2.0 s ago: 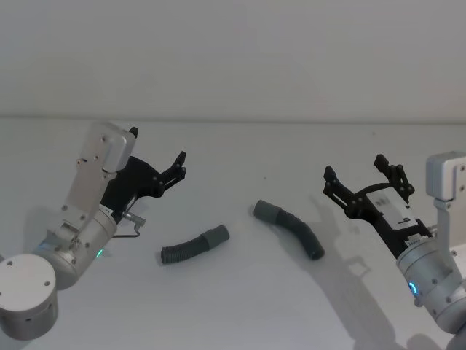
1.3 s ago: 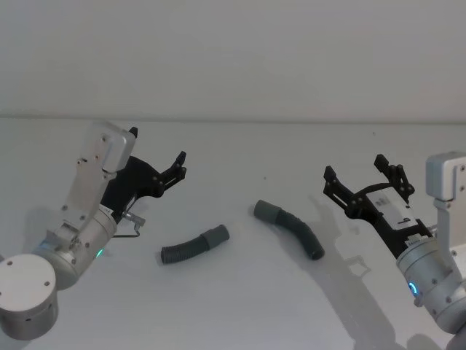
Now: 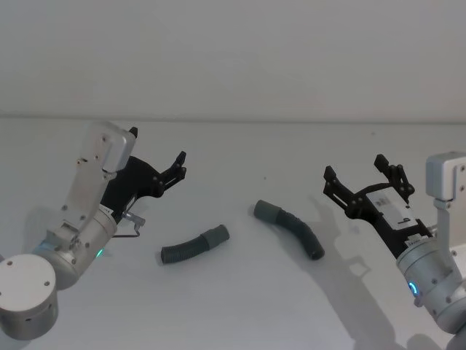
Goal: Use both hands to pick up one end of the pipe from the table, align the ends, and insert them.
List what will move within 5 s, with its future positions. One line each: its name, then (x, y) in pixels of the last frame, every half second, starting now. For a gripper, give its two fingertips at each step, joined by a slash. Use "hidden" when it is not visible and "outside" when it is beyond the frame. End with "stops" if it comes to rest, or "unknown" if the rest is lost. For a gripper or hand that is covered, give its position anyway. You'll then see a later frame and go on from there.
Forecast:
robot's left gripper: (136, 128)/(182, 153) (136, 129)/(182, 153) (136, 129)/(182, 153) (136, 128)/(182, 153) (136, 128)/(182, 153) (136, 128)/(182, 153) (136, 128)/(182, 153) (136, 129)/(182, 153) (137, 121)/(183, 147) (159, 98)/(200, 128) (187, 91)/(220, 126)
robot's right gripper: (329, 170)/(377, 158) (329, 170)/(377, 158) (329, 170)/(377, 158) (329, 170)/(377, 158) (329, 170)/(377, 158) (329, 170)/(377, 158) (329, 170)/(377, 158) (329, 170)/(377, 158) (328, 168)/(376, 156) (307, 155)/(350, 138) (291, 150)/(326, 127)

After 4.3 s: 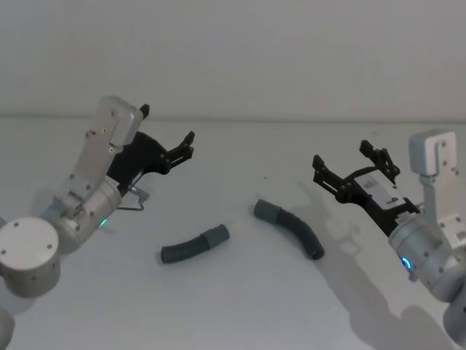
robot's left gripper: (148, 106)/(191, 134) (177, 92)/(213, 125) (201, 101)/(228, 138) (203, 129)/(224, 168) (201, 156)/(220, 195) (199, 180)/(218, 220) (196, 198)/(212, 241) (197, 207)/(211, 252) (197, 210)/(211, 254) (196, 212)/(210, 256) (195, 216)/(209, 257)
robot's right gripper: (316, 159)/(362, 144) (293, 150)/(330, 129) (294, 151)/(328, 128) (298, 157)/(332, 134) (300, 155)/(334, 133) (298, 164)/(329, 140) (292, 164)/(321, 139) (282, 177)/(309, 151) (277, 199)/(303, 172) (279, 216)/(304, 188) (280, 221)/(304, 194)

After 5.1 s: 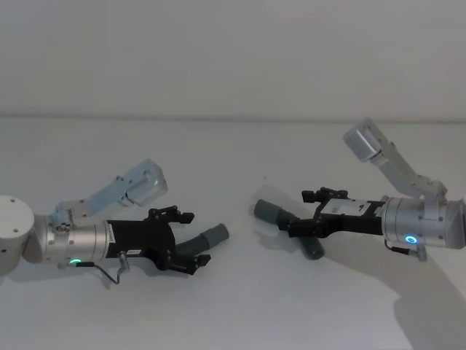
robot's right gripper: (279, 223)/(303, 196) (276, 229)/(299, 202) (274, 231)/(296, 205) (276, 230)/(298, 203) (277, 231)/(300, 204) (277, 234)/(299, 207) (276, 237)/(298, 210) (275, 238)/(297, 212) (275, 238)/(296, 213) (280, 231)/(291, 218) (283, 228)/(289, 221)

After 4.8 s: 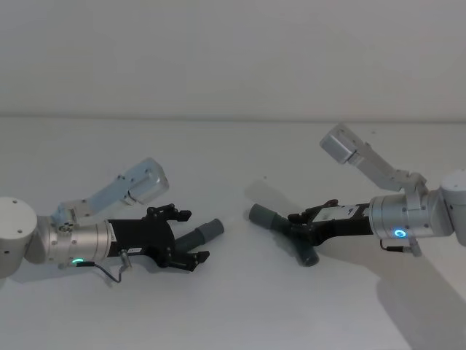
gray corrugated hose with white connector: (198, 237) (197, 236) (197, 236) (196, 236) (197, 229) (199, 221) (199, 216) (199, 214) stops
gray corrugated hose with socket: (286, 230) (286, 230) (286, 230) (286, 230) (290, 226) (295, 221) (298, 220) (301, 226) (302, 228) (300, 226) (296, 230)
robot's left gripper: (191, 214)/(208, 254) (192, 215)/(207, 252) (196, 223)/(204, 243) (197, 227)/(202, 240) (197, 227)/(202, 239) (198, 217)/(203, 231) (200, 204)/(204, 219) stops
robot's right gripper: (284, 228)/(289, 221) (284, 228)/(289, 221) (283, 228)/(289, 221) (284, 228)/(289, 221) (284, 228)/(289, 221) (287, 218)/(292, 211) (296, 213)/(301, 205) (298, 224)/(302, 215) (295, 233)/(303, 217) (292, 243)/(307, 212) (291, 246)/(308, 212)

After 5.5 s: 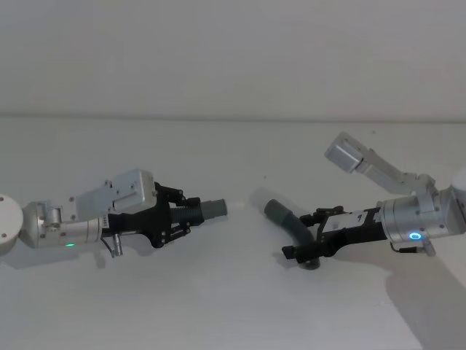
gray corrugated hose with socket: (296, 230) (291, 235) (294, 241) (298, 236) (302, 231) (301, 227) (299, 223) (298, 217) (294, 214) (291, 215) (289, 215)
robot's right gripper: (285, 253)/(301, 222) (283, 251)/(295, 228) (287, 245)/(292, 236) (287, 245)/(292, 237) (294, 237)/(298, 227) (297, 231)/(300, 220) (292, 227)/(296, 217) (291, 221)/(294, 210) (287, 217)/(290, 207) (284, 219)/(287, 208) (281, 221)/(284, 210)

